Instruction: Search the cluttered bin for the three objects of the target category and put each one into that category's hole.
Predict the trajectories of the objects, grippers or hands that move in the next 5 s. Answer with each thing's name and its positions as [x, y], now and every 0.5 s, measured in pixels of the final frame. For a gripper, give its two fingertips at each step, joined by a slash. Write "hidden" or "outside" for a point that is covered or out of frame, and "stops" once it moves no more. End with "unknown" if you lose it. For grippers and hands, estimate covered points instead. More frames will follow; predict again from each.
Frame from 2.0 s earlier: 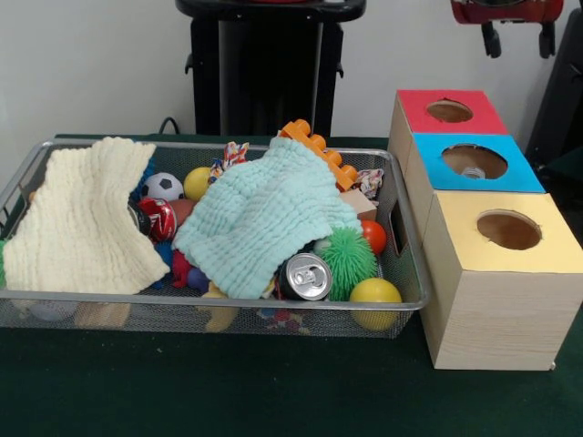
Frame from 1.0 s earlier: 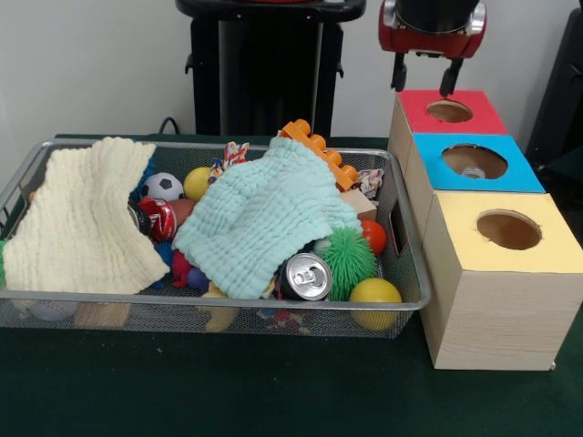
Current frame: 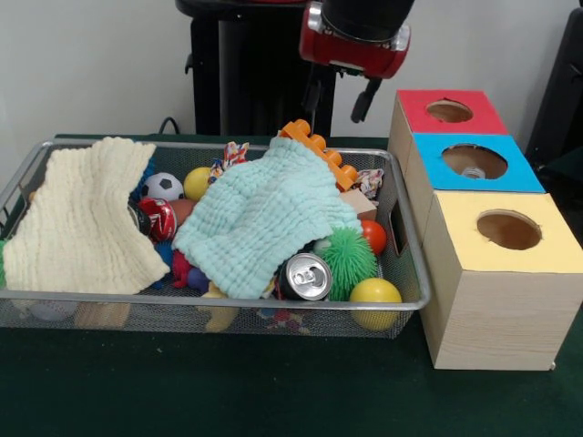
gripper: [344, 119]/[308, 112] [307, 134]/[270, 124] [279, 155]/[241, 143] [268, 180]/[229, 168] [319, 202]/[280, 195] [345, 197]/[308, 192] [345, 189]/[311, 184] [333, 188]/[301, 183] [307, 185]/[276, 179] [298, 194]/[268, 188] [284, 212]/[266, 209]

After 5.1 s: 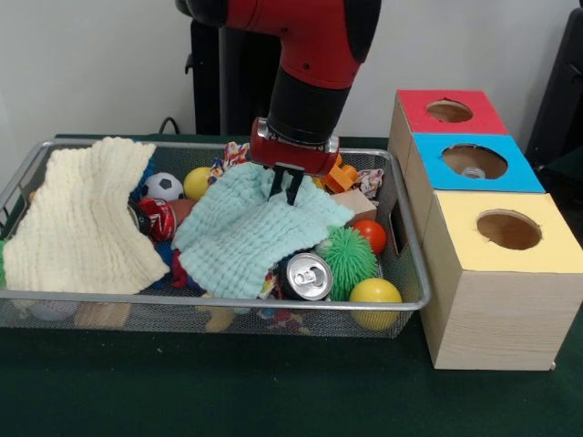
mint green cloth: [257, 228] [255, 228] [237, 219] [244, 182] [284, 167] [306, 158] [351, 139] [373, 132] [372, 132] [352, 168] [339, 232]
gripper: [279, 212]/[271, 211] [268, 209]/[268, 209] [238, 180]/[238, 180] [237, 118]/[237, 118] [274, 103]/[274, 103] [290, 98]/[290, 98] [340, 72]/[340, 72] [366, 67]/[366, 67] [366, 68]/[366, 68] [363, 74]/[330, 72] [353, 77]/[316, 75]

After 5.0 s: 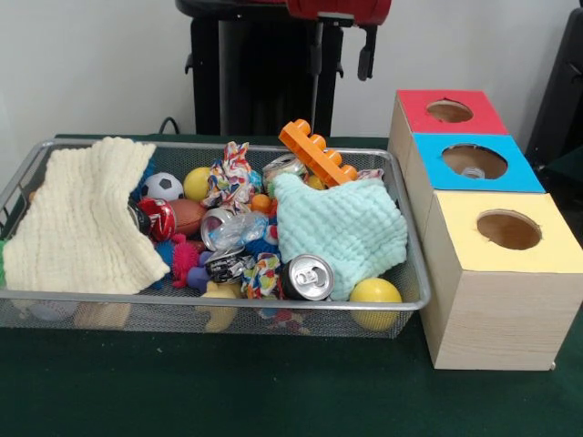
gripper: [352, 78]/[315, 75] [322, 92]/[286, 87] [290, 110]/[255, 103] [265, 120]/[231, 110] [240, 130]/[207, 119] [227, 168]/[194, 158] [239, 195]/[206, 187] [262, 210]/[230, 203] [265, 219]/[231, 211] [257, 224]/[224, 216] [258, 227]/[226, 220]

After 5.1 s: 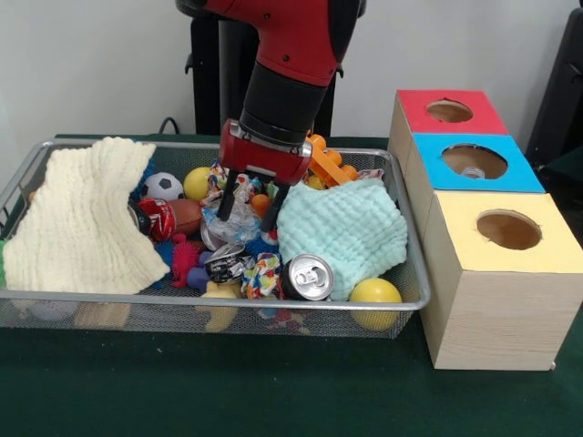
crushed clear plastic bottle: [231, 223] [230, 223] [230, 223] [229, 223] [228, 224] [223, 226] [215, 231] stops

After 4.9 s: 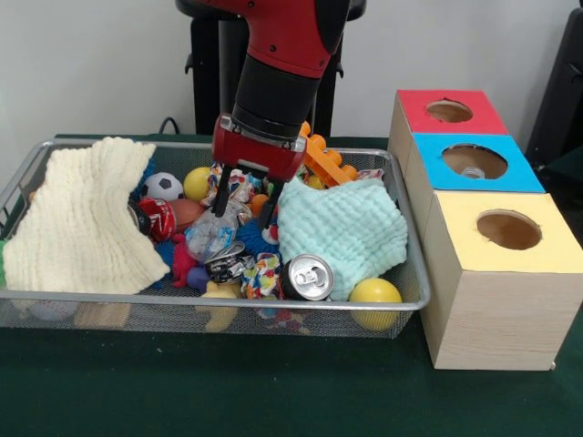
gripper: [252, 225]/[219, 217] [252, 224]/[220, 216] [247, 223]/[215, 214] [234, 220]/[202, 211] [233, 220]/[200, 211] [232, 219]/[200, 210] [232, 219]/[200, 210] [232, 220]/[200, 211] [233, 221]/[201, 212] stops

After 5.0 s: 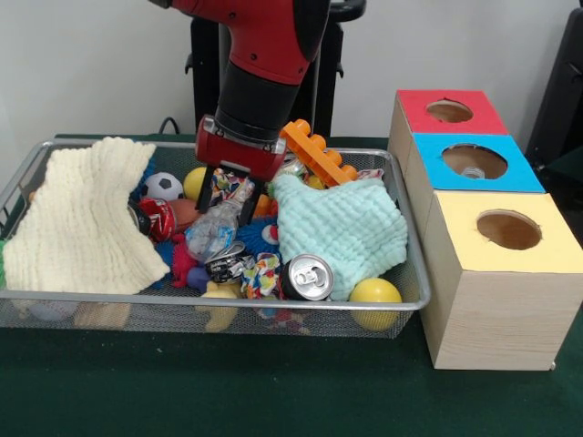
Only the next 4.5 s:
crushed clear plastic bottle: [214, 231] [215, 232] [215, 232] [215, 232] [216, 233] [214, 231] [210, 223] [208, 216] [203, 204] [201, 180]
gripper: [234, 222]/[203, 214] [236, 224]/[206, 216] [237, 224]/[207, 216] [232, 222]/[213, 217] [229, 221]/[222, 219] [229, 218]/[222, 216] [225, 208]/[217, 206] [224, 205]/[216, 202] [218, 191]/[210, 188] [219, 164]/[211, 161]

